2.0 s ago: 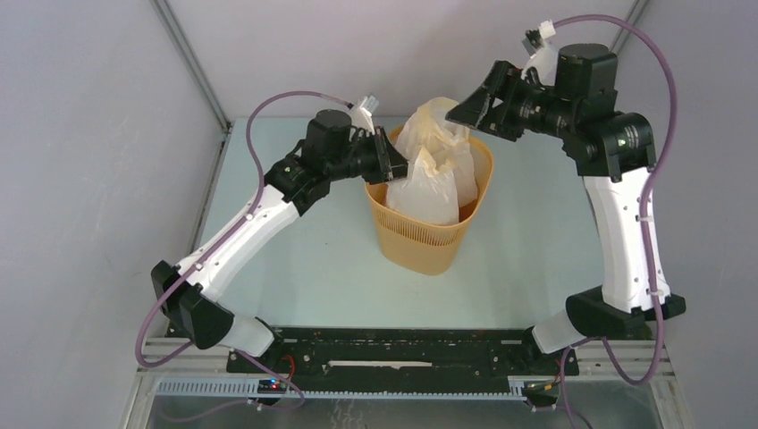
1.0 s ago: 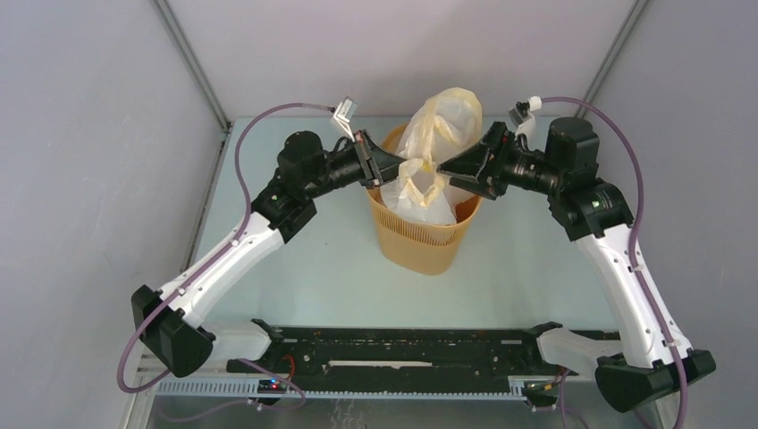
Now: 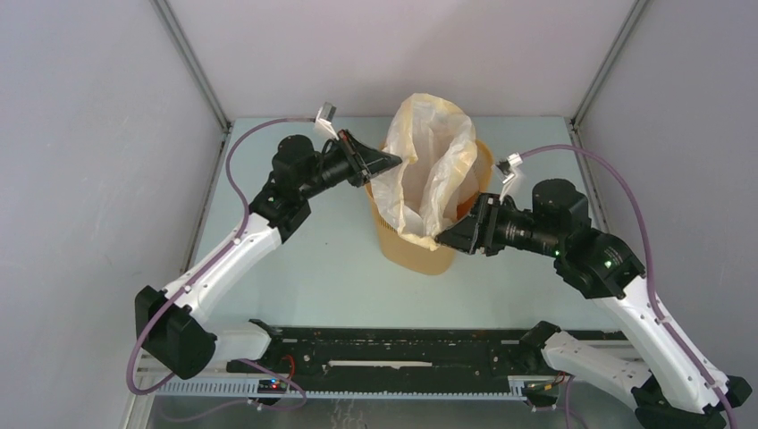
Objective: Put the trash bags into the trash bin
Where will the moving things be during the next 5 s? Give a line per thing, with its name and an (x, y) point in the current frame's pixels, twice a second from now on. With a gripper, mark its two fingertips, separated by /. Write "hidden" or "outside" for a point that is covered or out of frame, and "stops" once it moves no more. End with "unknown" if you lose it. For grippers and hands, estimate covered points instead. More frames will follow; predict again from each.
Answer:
robot's left gripper: (400, 159)/(400, 159) (399, 159)/(399, 159) (387, 168)/(399, 158) (352, 160)/(381, 153) (381, 177)/(388, 177) (372, 169)/(372, 169) (384, 149)/(384, 149) (385, 159)/(385, 159) (367, 182)/(367, 182) (360, 193)/(360, 192) (356, 198)/(356, 198)
robot's right gripper: (437, 236)/(449, 236) (465, 157)/(476, 169) (447, 163)/(447, 163) (450, 174)/(450, 174) (452, 177)/(452, 177) (433, 211)/(442, 212) (458, 190)/(458, 190) (467, 191)/(467, 191) (476, 220)/(476, 220) (478, 233)/(478, 233) (482, 234)/(482, 234)

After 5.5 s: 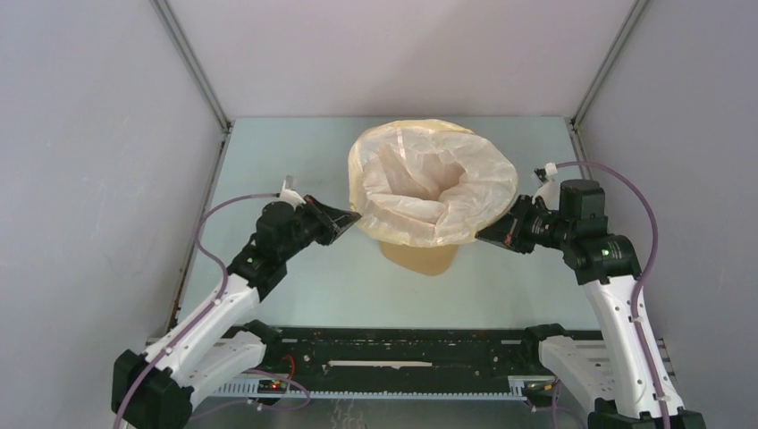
robot's left gripper: (358, 214)/(358, 214) (350, 221)/(360, 212) (332, 178)/(351, 165) (353, 152)/(372, 141) (368, 153)/(377, 146) (373, 143)/(381, 136) (378, 140)/(380, 138) (386, 133)/(386, 133) (388, 141)/(388, 141) (382, 179)/(382, 179) (374, 179)/(376, 178)
robot's right gripper: (478, 234)/(478, 234) (482, 232)/(483, 233) (497, 215)/(509, 219) (509, 168)/(520, 177) (500, 142)/(507, 154) (493, 148)/(499, 157) (496, 151)/(497, 151) (496, 151)/(496, 151) (488, 159)/(488, 159) (485, 169)/(485, 169) (492, 170)/(503, 181)

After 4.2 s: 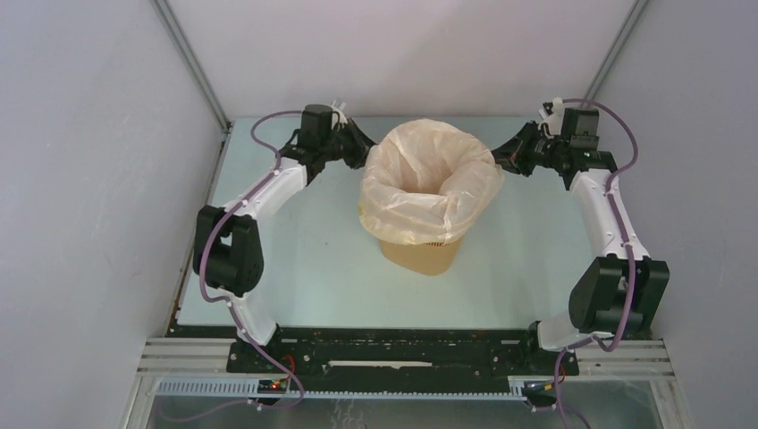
robot's left gripper: (388, 154)/(388, 154) (380, 177)/(380, 177) (373, 176)/(375, 174) (373, 183)/(375, 180) (372, 185)/(375, 182) (371, 187)/(374, 185) (375, 190)/(376, 189) (374, 198)/(379, 193) (353, 196)/(372, 183) (358, 217)/(372, 209) (371, 227)/(384, 219)
robot's right gripper: (486, 158)/(486, 158) (484, 174)/(484, 175) (505, 170)/(523, 183) (473, 246)/(493, 245) (446, 236)/(466, 235) (451, 244)/(452, 244) (448, 255)/(448, 255) (458, 256)/(472, 254) (468, 208)/(491, 205) (414, 172)/(430, 171) (414, 188)/(434, 184)

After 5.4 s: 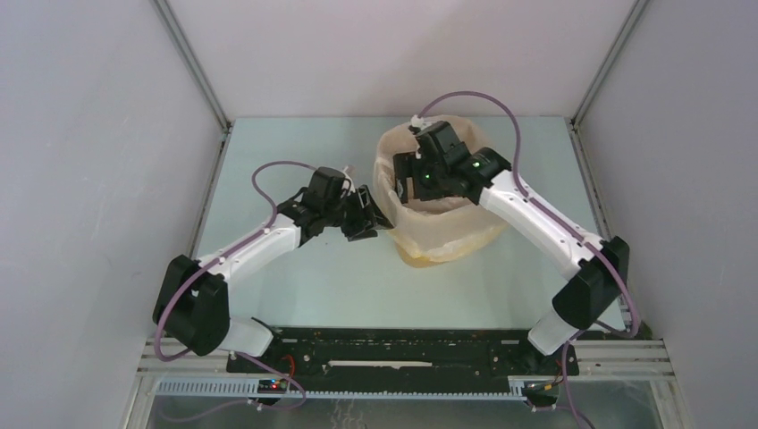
translucent yellowish trash bag: (439, 190) (442, 190) (445, 190) (447, 189) (447, 186) (448, 179) stops
robot's left gripper: (378, 233)/(391, 226) (379, 233)/(393, 225) (386, 240)/(401, 233) (386, 241)/(401, 234) (386, 242)/(401, 234) (385, 242)/(402, 234) (385, 242)/(402, 234) (386, 245)/(403, 238) (387, 248)/(405, 240) (379, 246)/(401, 237) (366, 234)/(389, 226)
robot's right gripper: (398, 196)/(427, 191) (430, 176)/(461, 173) (422, 167)/(453, 165) (399, 161)/(429, 159) (425, 182)/(454, 181) (409, 171)/(439, 168) (428, 204)/(457, 200) (420, 213)/(448, 208) (416, 210)/(444, 204) (427, 183)/(459, 178) (440, 166)/(476, 162)

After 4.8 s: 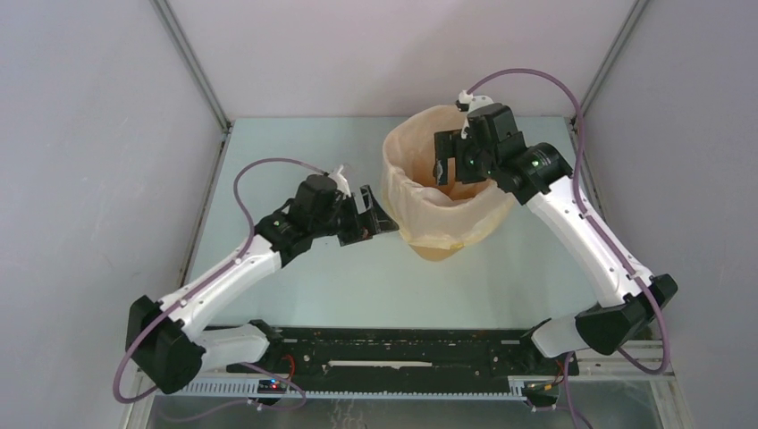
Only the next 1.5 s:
robot's left gripper: (373, 235)/(397, 227) (313, 196)/(339, 192) (159, 159)/(183, 147) (150, 165)/(178, 149)
robot's right gripper: (437, 172)/(471, 167) (483, 159)/(520, 154) (546, 165)/(575, 162) (534, 157)/(565, 158)

